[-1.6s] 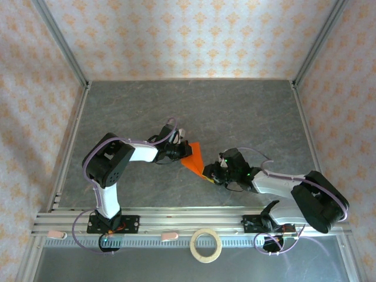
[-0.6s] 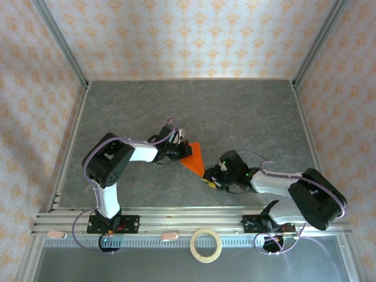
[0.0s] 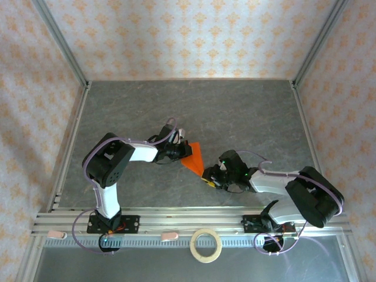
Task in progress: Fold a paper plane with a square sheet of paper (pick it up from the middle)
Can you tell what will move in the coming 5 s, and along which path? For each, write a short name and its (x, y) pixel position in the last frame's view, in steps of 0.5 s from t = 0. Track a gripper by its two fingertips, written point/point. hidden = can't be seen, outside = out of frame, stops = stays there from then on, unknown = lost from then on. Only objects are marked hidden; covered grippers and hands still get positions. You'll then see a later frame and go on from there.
folded orange paper: (193, 159) (193, 159) (193, 159) (197, 147) (200, 135) (200, 136) (197, 146) (190, 149) (192, 150) (196, 152) (203, 156)
robot's left gripper: (192, 153)/(192, 153) (192, 153)/(192, 153) (192, 153)/(192, 153) (191, 152)/(192, 152) (177, 138)/(183, 135) (148, 134)/(157, 127) (134, 141)/(148, 131) (142, 141)/(156, 132) (154, 143)/(163, 136) (167, 146)/(170, 144) (185, 147)/(186, 146)
robot's right gripper: (202, 178)/(206, 181) (201, 175)/(205, 178) (200, 170)/(204, 173) (202, 171)/(202, 171) (207, 157)/(207, 157) (214, 149)/(214, 149) (198, 164)/(200, 163) (187, 149)/(193, 148) (191, 158)/(191, 158) (195, 162)/(195, 162) (198, 152)/(198, 153)

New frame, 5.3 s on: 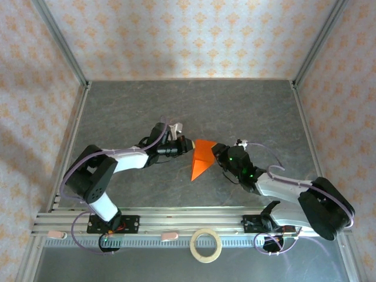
robot's left gripper: (194, 146)/(194, 146) (200, 147)/(200, 146) (197, 153)/(197, 153) (197, 153)/(197, 153) (197, 153)/(197, 153) (197, 153)/(197, 153) (197, 153)/(197, 153) (196, 154)/(197, 153) (198, 148)/(198, 148) (196, 159)/(196, 159) (196, 159)/(196, 159)
robot's right gripper: (213, 147)/(215, 150) (212, 153)/(215, 157) (211, 155)/(215, 159) (207, 156)/(211, 159) (204, 152)/(208, 155) (205, 152)/(208, 155) (207, 157)/(210, 160) (208, 157)/(208, 158) (211, 162)/(211, 162) (209, 160)/(209, 161) (205, 154)/(208, 157)

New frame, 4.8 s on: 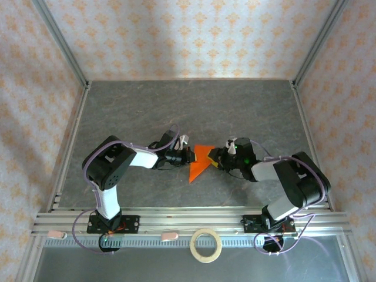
robot's left gripper: (196, 159)/(196, 159) (196, 159)/(196, 159) (195, 159)/(196, 159) (192, 150)/(197, 151) (196, 167)/(202, 172) (196, 170)/(200, 173) (197, 171)/(198, 172) (197, 171)/(197, 171) (197, 170)/(197, 170) (200, 170)/(200, 170) (200, 171)/(200, 171)
robot's right gripper: (207, 156)/(209, 159) (206, 153)/(208, 156) (207, 156)/(207, 156) (212, 153)/(212, 153) (210, 153)/(210, 153) (210, 153)/(210, 153) (210, 153)/(210, 153) (209, 152)/(210, 153) (215, 146)/(219, 151) (217, 147)/(221, 154) (213, 150)/(218, 157)

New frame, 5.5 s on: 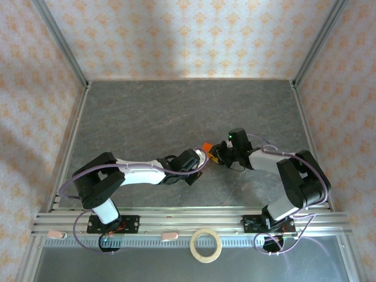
robot's right gripper: (209, 153)/(211, 156) (210, 156)/(210, 156) (209, 155)/(209, 155) (209, 154)/(209, 154) (215, 147)/(219, 151) (230, 141)/(235, 147) (230, 143)/(234, 149) (228, 148)/(230, 151) (221, 152)/(222, 153) (212, 161)/(212, 161) (208, 157)/(208, 157)

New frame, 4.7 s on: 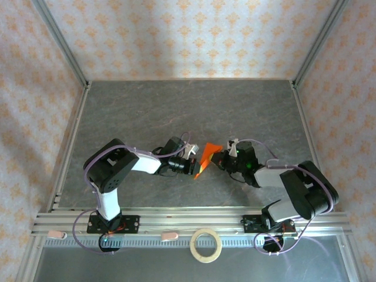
robot's left gripper: (202, 170)/(202, 170) (202, 169)/(202, 169) (202, 169)/(202, 169) (202, 168)/(202, 168) (202, 168)/(202, 168) (202, 168)/(202, 168) (199, 168)/(201, 168) (198, 169)/(200, 168) (200, 172)/(200, 172) (198, 170)/(201, 171) (205, 163)/(205, 163)

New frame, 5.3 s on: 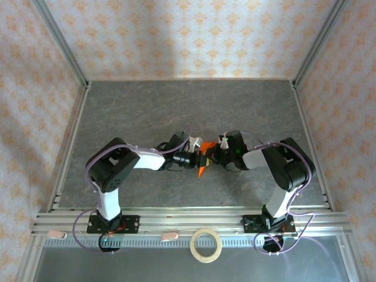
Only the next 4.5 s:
robot's left gripper: (208, 163)/(208, 163) (207, 170)/(208, 170) (204, 176)/(204, 176) (198, 183)/(199, 183) (207, 163)/(207, 163) (206, 166)/(206, 166) (200, 176)/(200, 176) (208, 160)/(208, 160) (207, 167)/(207, 167) (202, 178)/(202, 178)

